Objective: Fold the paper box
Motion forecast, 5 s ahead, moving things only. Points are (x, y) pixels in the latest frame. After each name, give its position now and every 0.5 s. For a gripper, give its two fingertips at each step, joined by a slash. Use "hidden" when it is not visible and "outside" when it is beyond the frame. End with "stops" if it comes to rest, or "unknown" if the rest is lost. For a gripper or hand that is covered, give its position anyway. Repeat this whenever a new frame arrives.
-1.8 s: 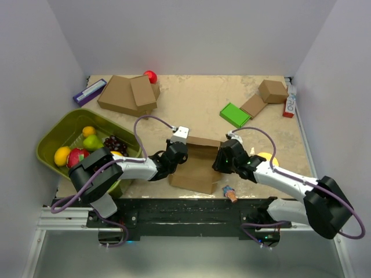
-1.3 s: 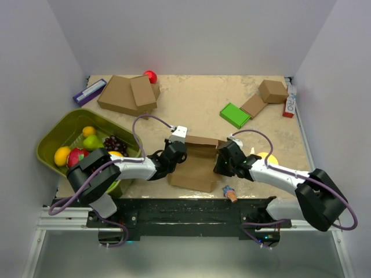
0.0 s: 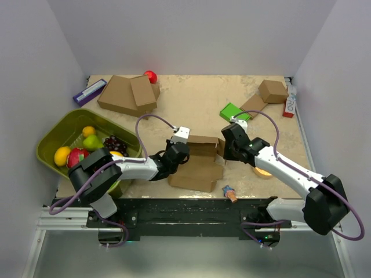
robot's right gripper: (227, 155)/(227, 155) (220, 155)/(221, 155) (208, 156)/(220, 157) (237, 133)/(250, 137) (226, 152)/(236, 152) (217, 150)/(227, 149) (208, 152)/(220, 149) (205, 154)/(218, 151) (210, 152)/(219, 151) (213, 150)/(219, 150) (217, 146)/(219, 146)

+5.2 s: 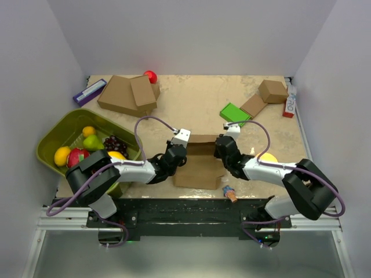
brown cardboard box with lid: (199, 162) (199, 161) (199, 161) (197, 161) (196, 160) (194, 163) (193, 165) stops
robot's left gripper: (178, 146)/(179, 146) (178, 145)/(178, 146) (177, 145)/(178, 145) (174, 145)/(175, 145) (173, 144)/(174, 144) (173, 146)/(174, 146) (170, 144)/(180, 148) (169, 147)/(185, 156) (167, 134)/(181, 139) (168, 138)/(180, 141) (167, 143)/(178, 145)
robot's right gripper: (218, 145)/(219, 145) (219, 144)/(220, 145) (219, 144)/(220, 145) (217, 144)/(218, 144) (216, 144)/(217, 144) (215, 146)/(231, 150) (210, 147)/(227, 150) (212, 142)/(225, 147) (215, 142)/(224, 147) (214, 146)/(222, 150) (215, 147)/(221, 150)

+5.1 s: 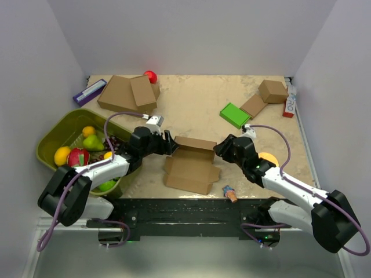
robot's left gripper: (168, 142)/(178, 144) (169, 136)/(178, 137) (171, 134)/(178, 135) (170, 134)/(177, 136) (177, 132)/(188, 135) (171, 135)/(184, 138) (168, 135)/(181, 137) (168, 141)/(178, 142) (173, 143)/(176, 144) (172, 144)/(177, 144) (172, 134)/(185, 138)
robot's right gripper: (215, 147)/(221, 150) (215, 147)/(221, 150) (215, 147)/(221, 150) (215, 147)/(221, 150) (226, 147)/(232, 150) (226, 147)/(232, 150) (219, 144)/(228, 148) (211, 146)/(220, 149) (211, 146)/(218, 148) (210, 144)/(222, 148) (218, 145)/(233, 148)

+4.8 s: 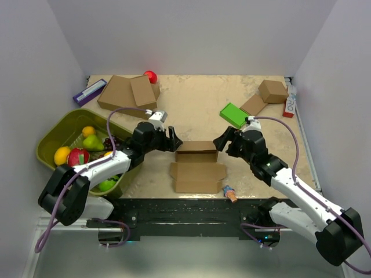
brown cardboard box with lid: (197, 166) (197, 166) (197, 166) (198, 164) (199, 151) (197, 144) (196, 143) (188, 142) (183, 141) (183, 141) (183, 145)
robot's left gripper: (169, 139)/(182, 142) (183, 136)/(196, 147) (187, 143)/(196, 159) (188, 139)/(194, 150) (187, 133)/(191, 140) (179, 136)/(189, 145) (172, 121)/(187, 128) (174, 132)/(188, 139) (177, 129)/(191, 137) (146, 102)/(166, 110) (143, 105)/(163, 113)
robot's right gripper: (214, 141)/(229, 145) (223, 137)/(239, 141) (229, 135)/(246, 139) (228, 136)/(245, 140) (226, 134)/(243, 137) (218, 131)/(234, 134) (212, 148)/(226, 153) (204, 130)/(217, 135) (200, 106)/(215, 107) (190, 123)/(205, 118) (190, 129)/(192, 128)

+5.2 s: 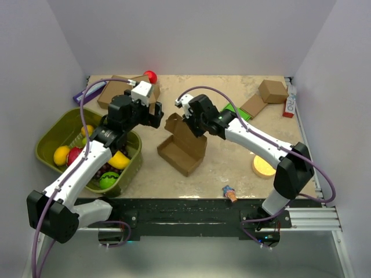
brown cardboard box with lid: (183, 147) (193, 140) (191, 141) (190, 141) (190, 142) (189, 142) (189, 142) (187, 144) (182, 136) (180, 139) (180, 139)
robot's left gripper: (143, 105)/(163, 113) (154, 110)/(170, 120) (158, 114)/(171, 121) (169, 119)/(169, 119) (167, 119)/(167, 119) (163, 116)/(169, 119) (169, 112)/(179, 119) (175, 118)/(175, 118) (163, 114)/(163, 114) (161, 114)/(167, 115) (151, 104)/(168, 108)
robot's right gripper: (193, 129)/(193, 129) (196, 123)/(196, 123) (193, 126)/(193, 125) (191, 128)/(195, 118) (198, 122)/(215, 106) (212, 130)/(232, 123) (217, 144)/(237, 138) (218, 148)/(237, 141) (213, 167)/(229, 164) (218, 195)/(235, 194) (222, 194)/(230, 193)

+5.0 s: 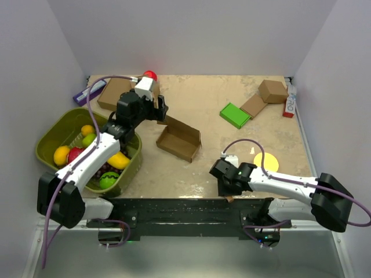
brown cardboard box with lid: (180, 139) (180, 139) (180, 139) (180, 139) (180, 139) (180, 139) (184, 141) (189, 143) (190, 144) (190, 144) (195, 145)
small blue and orange toy figure: (227, 193) hidden hidden hidden (184, 144) (184, 144) (188, 146) (193, 150) (193, 150) (193, 149) (197, 151)
robot's left gripper: (150, 103)/(167, 107) (143, 101)/(161, 106) (134, 96)/(155, 101) (132, 97)/(153, 102) (133, 97)/(154, 102) (137, 98)/(157, 104) (140, 99)/(160, 105) (161, 109)/(175, 123) (159, 115)/(172, 128) (166, 125)/(168, 127) (175, 129)/(175, 129)
robot's right gripper: (222, 193)/(230, 193) (193, 170)/(202, 165) (179, 146)/(185, 141) (179, 146)/(186, 137) (175, 146)/(190, 135) (198, 147)/(212, 143) (198, 142)/(201, 140) (210, 144)/(210, 144) (215, 144)/(215, 144) (215, 144)/(216, 144) (213, 143)/(224, 137)

